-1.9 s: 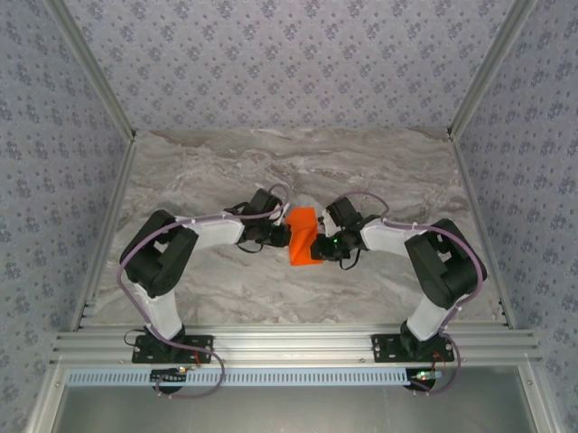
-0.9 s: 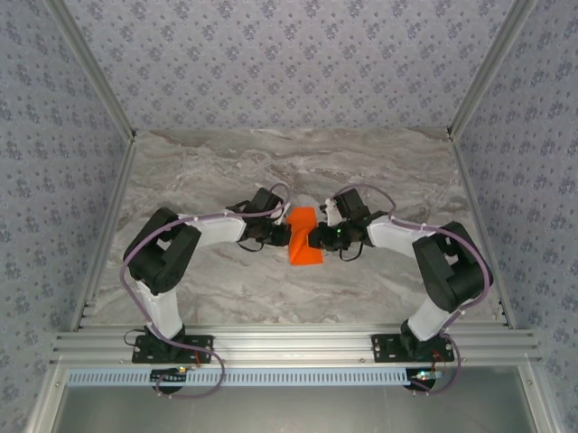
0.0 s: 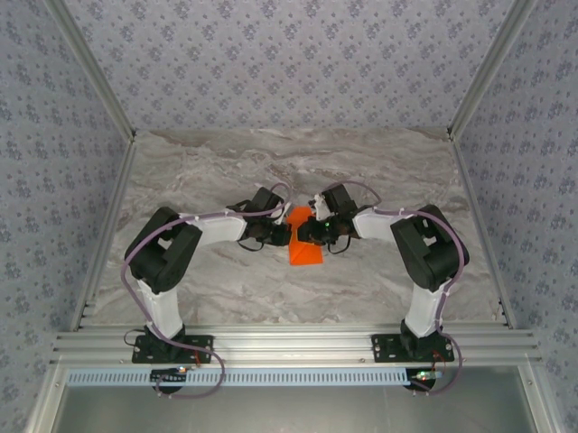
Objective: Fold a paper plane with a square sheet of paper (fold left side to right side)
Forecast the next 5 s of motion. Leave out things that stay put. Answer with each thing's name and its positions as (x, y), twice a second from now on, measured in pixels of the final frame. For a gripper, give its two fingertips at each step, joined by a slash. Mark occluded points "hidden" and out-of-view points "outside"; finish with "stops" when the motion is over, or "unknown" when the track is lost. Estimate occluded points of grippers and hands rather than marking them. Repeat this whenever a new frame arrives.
robot's left gripper: (288, 239)/(288, 239) (288, 239)/(288, 239) (287, 237)/(290, 238) (293, 244)/(296, 244) (298, 256)/(301, 256) (297, 259)/(300, 259) (295, 262)/(297, 262) (295, 265)/(295, 265) (290, 270)/(290, 270) (296, 264)/(297, 264) (296, 265)/(296, 265)

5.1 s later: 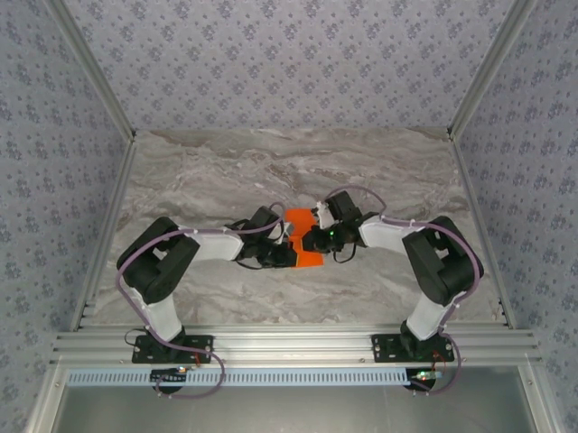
robot's left gripper: (296, 264)/(296, 264) (295, 264)/(295, 264) (295, 264)/(295, 264) (296, 263)/(296, 263) (296, 263)/(296, 263) (297, 263)/(297, 263) (305, 253)/(305, 253) (305, 256)/(305, 256) (298, 263)/(298, 263) (282, 264)/(284, 264) (288, 241)/(298, 238)
robot's right gripper: (301, 248)/(302, 248) (296, 252)/(297, 252) (301, 250)/(302, 250) (309, 241)/(310, 241) (323, 226)/(324, 226) (308, 237)/(309, 238) (310, 239)/(311, 240) (310, 240)/(311, 240) (310, 240)/(311, 240) (308, 232)/(315, 233) (319, 237)/(332, 240)

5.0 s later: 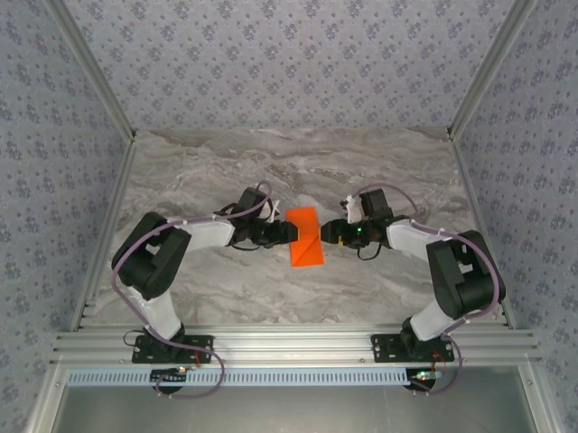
orange paper sheet: (304, 237) (306, 237) (306, 237) (306, 236) (305, 235) (302, 221) (292, 189) (281, 185) (284, 198) (274, 221) (279, 237)
robot's left gripper: (288, 241)/(298, 238) (292, 239)/(294, 239) (292, 238)/(292, 238) (291, 236)/(293, 236) (280, 236)/(290, 233) (259, 228)/(278, 223) (264, 209)/(275, 208) (279, 209)/(282, 209) (281, 216)/(281, 216) (265, 236)/(265, 236) (280, 249)/(280, 249)
robot's right gripper: (319, 236)/(332, 240) (315, 237)/(327, 241) (309, 238)/(320, 243) (310, 235)/(321, 241) (303, 229)/(312, 234) (302, 216)/(302, 216) (294, 187)/(294, 187) (284, 186)/(284, 186) (306, 189)/(313, 191) (372, 210)/(399, 215) (384, 217)/(413, 221)

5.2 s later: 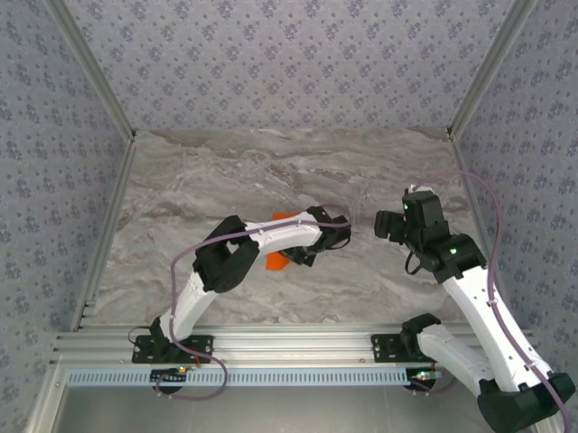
orange paper sheet: (283, 242) (287, 241) (292, 241) stops
robot's left gripper: (284, 253)/(286, 254) (298, 249)/(317, 255) (263, 239)/(282, 234) (268, 244)/(284, 237) (268, 249)/(284, 242) (272, 251)/(286, 243) (282, 251)/(291, 246) (285, 248)/(286, 247) stops
robot's right gripper: (384, 219)/(417, 223) (375, 225)/(410, 228) (326, 229)/(349, 230) (293, 214)/(306, 217) (291, 217)/(305, 220) (292, 217)/(305, 220) (292, 217)/(305, 220) (290, 217)/(306, 219) (297, 249)/(314, 236) (287, 281)/(300, 258) (286, 264)/(288, 260)

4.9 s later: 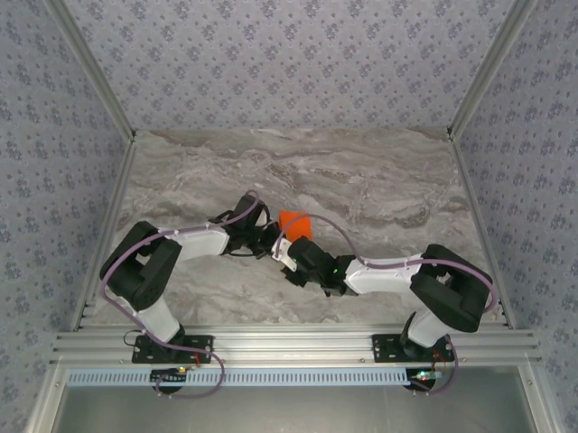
robot's left gripper: (288, 246)/(288, 246) (270, 242)/(280, 236) (288, 217)/(292, 215) (298, 227)/(302, 225) stops
robot's right gripper: (285, 265)/(289, 259) (289, 261)/(289, 261) (289, 260)/(289, 260) (290, 258)/(290, 258) (297, 251)/(297, 251) (302, 247)/(302, 247) stops

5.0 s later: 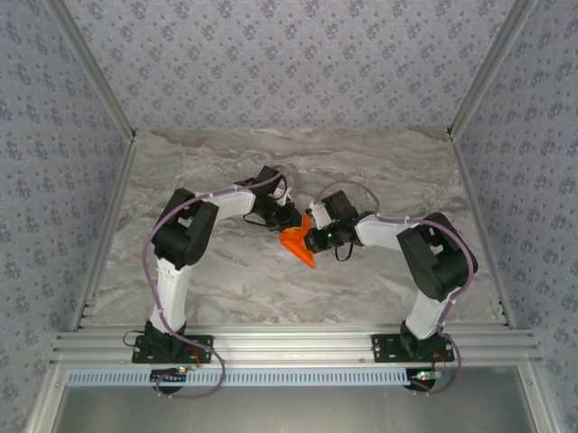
robot's left gripper: (298, 229)/(301, 228) (298, 229)/(301, 228) (295, 227)/(300, 225) (280, 216)/(283, 215) (295, 238)/(298, 237) (292, 249)/(295, 248) stops
robot's right gripper: (305, 244)/(305, 244) (307, 246)/(307, 246) (306, 246)/(306, 246) (306, 246)/(306, 246) (304, 246)/(304, 246) (304, 246)/(304, 246) (304, 243)/(310, 242) (297, 252)/(302, 251) (297, 262)/(301, 261) (300, 266)/(305, 265) (304, 269)/(307, 269)

